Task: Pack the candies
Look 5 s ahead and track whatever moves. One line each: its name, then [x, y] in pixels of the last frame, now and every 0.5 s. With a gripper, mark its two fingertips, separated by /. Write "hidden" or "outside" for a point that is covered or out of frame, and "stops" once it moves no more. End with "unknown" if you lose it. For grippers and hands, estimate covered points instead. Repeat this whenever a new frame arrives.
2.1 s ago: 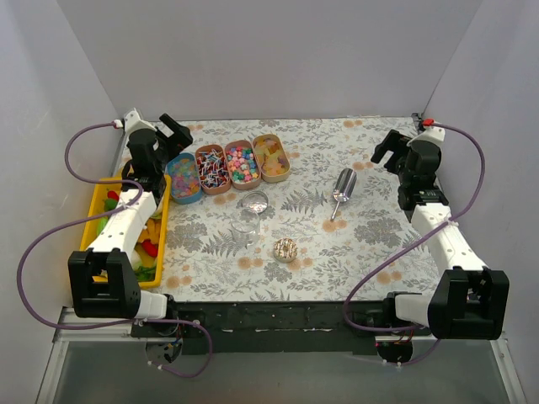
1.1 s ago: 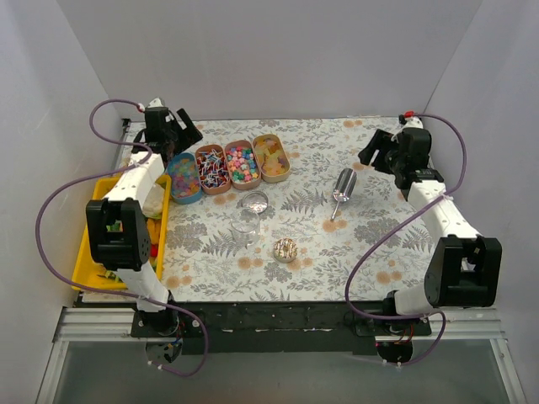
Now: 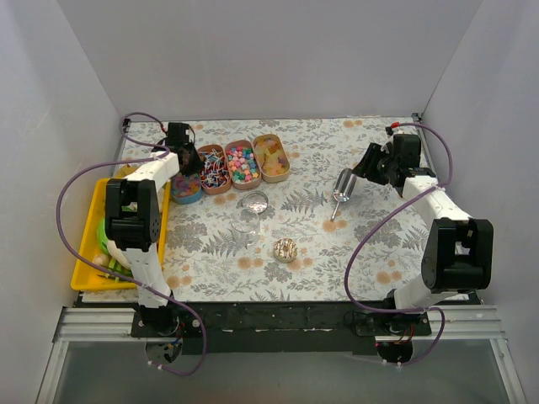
blue tray of translucent candies: [184, 178] [184, 178] [184, 178] [185, 178] [196, 178] [203, 179] [204, 179] [208, 181] [217, 185] [221, 192] [223, 194]
brown tray of lollipops: [213, 169] [213, 169] [213, 169] [214, 169] [227, 170] [234, 171] [235, 172] [238, 174] [247, 178] [253, 187] [254, 190]
pink tray of colorful candies: [243, 165] [243, 165] [243, 165] [243, 165] [255, 163] [261, 162] [262, 162] [267, 165] [276, 172] [284, 184] [286, 189]
tan tray of yellow gummies: [271, 157] [271, 157] [271, 157] [272, 157] [282, 156] [289, 155] [290, 155] [295, 159] [307, 169] [315, 181] [317, 186]
round silver lid: [255, 202] [255, 202] [255, 202] [255, 202] [255, 202] [255, 202] [255, 202] [258, 205] [263, 212] [271, 222] [273, 227]
robot's left gripper: [196, 171]/[200, 169] [192, 170]/[201, 166] [195, 175]/[199, 173] [198, 174]/[200, 174] [211, 175]/[213, 174] [218, 175]/[220, 175] [218, 175]/[220, 175] [220, 175]/[222, 175] [231, 183]/[233, 183] [236, 191]/[238, 191] [239, 193]/[241, 193]
robot's right gripper: [354, 170]/[364, 174] [354, 172]/[364, 176] [354, 173]/[363, 176] [335, 171]/[344, 173] [292, 169]/[297, 168] [274, 168]/[287, 165] [277, 171]/[285, 169] [279, 171]/[282, 170] [292, 183]/[294, 183] [300, 200]/[302, 199] [299, 202]/[303, 200]

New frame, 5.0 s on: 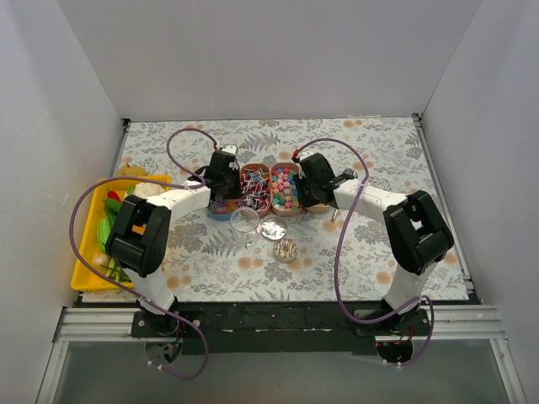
metal scoop: [344, 190] [346, 191] [346, 191] hidden hidden hidden hidden hidden hidden [325, 185] [311, 200]
robot's left gripper: [239, 193]/[242, 193] [239, 194]/[255, 194] [236, 164]/[264, 163] [243, 157]/[270, 156] [243, 158]/[271, 156] [244, 156]/[271, 155] [243, 156]/[271, 155] [244, 156]/[272, 156] [249, 159]/[276, 157] [278, 158]/[297, 153] [289, 176]/[301, 174]
robot's right gripper: [299, 202]/[303, 201] [293, 196]/[312, 191] [336, 203]/[355, 204] [339, 214]/[349, 216] [336, 212]/[347, 214] [331, 212]/[346, 214] [333, 210]/[344, 212] [343, 214]/[343, 214] [345, 205]/[345, 205] [330, 213]/[330, 213] [320, 224]/[320, 224]

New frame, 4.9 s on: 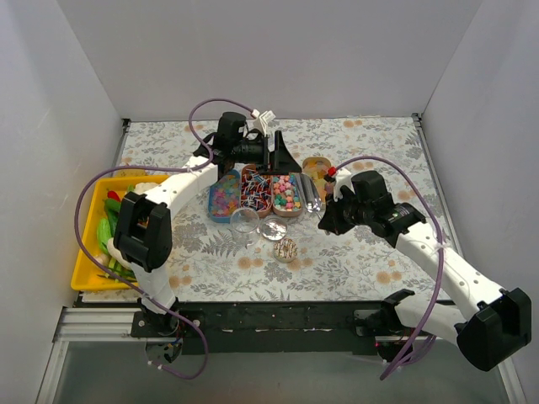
metal scoop: [312, 199] [305, 211] [302, 220] [304, 219] [306, 214] [307, 212] [309, 207] [301, 203] [293, 203] stops
robot's left gripper: [289, 173]/[302, 170] [292, 192]/[295, 191] [291, 200]/[291, 200] [293, 202]/[294, 202] [294, 194]/[295, 193] [294, 195]/[294, 194] [292, 194]/[296, 192] [259, 157]/[279, 153] [266, 149]/[280, 148] [279, 152]/[286, 153] [281, 162]/[285, 163]
robot's right gripper: [321, 224]/[321, 224] [318, 234]/[318, 234] [318, 239]/[318, 239] [312, 237]/[320, 230] [315, 233]/[319, 230] [316, 234]/[322, 229] [319, 231]/[320, 231] [313, 224]/[314, 224] [298, 220]/[299, 220] [297, 215]/[298, 215] [298, 209]/[299, 209]

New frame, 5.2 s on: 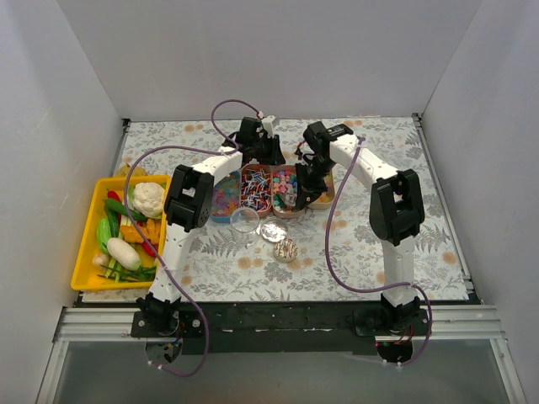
metal scoop: [291, 199] [288, 188] [287, 184] [289, 184] [292, 185] [296, 180] [295, 181] [282, 203] [262, 224] [248, 230] [248, 228]
robot's left gripper: [283, 162]/[286, 163] [284, 163]/[286, 163] [284, 163]/[286, 163] [284, 163]/[286, 163] [285, 164]/[287, 164] [276, 149]/[283, 149] [245, 134]/[268, 129] [215, 163]/[243, 154] [206, 188]/[234, 181] [208, 206]/[235, 201] [206, 204]/[234, 200]
robot's right gripper: [298, 208]/[299, 209] [294, 202]/[295, 202] [293, 205]/[294, 205] [297, 210]/[298, 209] [302, 210]/[303, 210] [306, 204]/[307, 204] [310, 212]/[311, 212] [299, 234]/[300, 233] [284, 256]/[285, 256] [264, 259]/[265, 258] [263, 252]/[264, 252]

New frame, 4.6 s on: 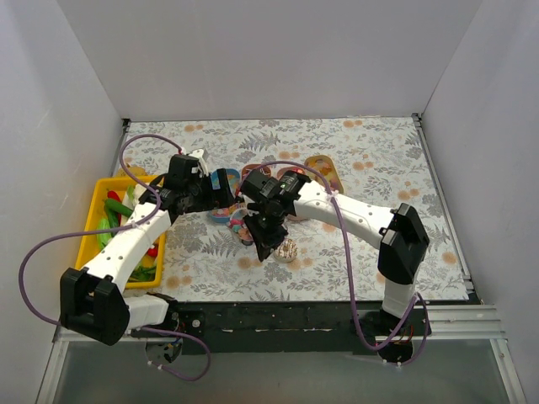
metal scoop: [244, 230] [249, 227] [255, 233] [252, 230] [259, 215] [297, 200] [298, 199] [300, 198] [301, 190] [305, 193] [309, 197]
robot's left gripper: [207, 205]/[235, 200] [205, 204]/[234, 199] [205, 204]/[233, 199] [204, 206]/[232, 201] [206, 197]/[234, 192] [217, 181]/[244, 176] [220, 179]/[247, 174] [226, 169]/[252, 165] [248, 156]/[272, 151] [280, 151]/[300, 149] [299, 170]/[302, 170]
robot's right gripper: [262, 258]/[263, 257] [262, 253]/[263, 253] [266, 258]/[267, 258] [262, 253]/[263, 253] [266, 235]/[267, 236] [299, 219]/[300, 219] [298, 217]/[299, 217] [300, 213]/[301, 214] [305, 210]/[306, 210] [311, 220]/[312, 221] [316, 224]/[317, 224]

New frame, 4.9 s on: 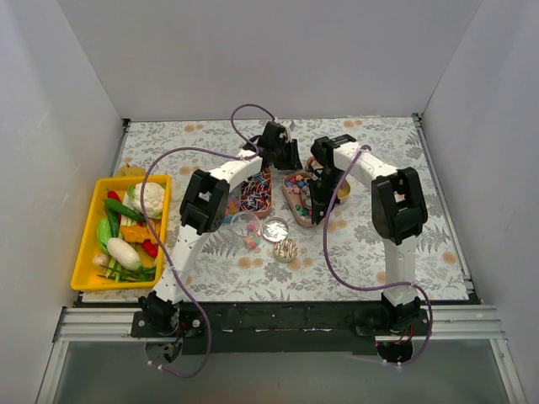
pink tray of colorful candies: [302, 199] [306, 201] [314, 200] [317, 203] stops
metal scoop: [308, 197] [311, 199] [313, 194] [311, 193] [310, 192] [309, 188] [296, 196] [271, 216] [249, 231] stops
robot's left gripper: [296, 168]/[301, 167] [301, 173]/[304, 173] [301, 174]/[304, 174] [302, 174]/[304, 174] [304, 174]/[307, 175] [295, 164]/[304, 164] [258, 143]/[274, 141] [214, 166]/[242, 158] [199, 183]/[228, 174] stops
robot's right gripper: [315, 223]/[316, 224] [319, 222]/[320, 222] [323, 219]/[324, 219] [325, 222]/[326, 222] [328, 222]/[330, 222] [327, 213]/[329, 212] [320, 233]/[321, 233] [291, 246]/[292, 246] [272, 265]/[274, 265] [264, 265]/[265, 265] [259, 264]/[260, 264]

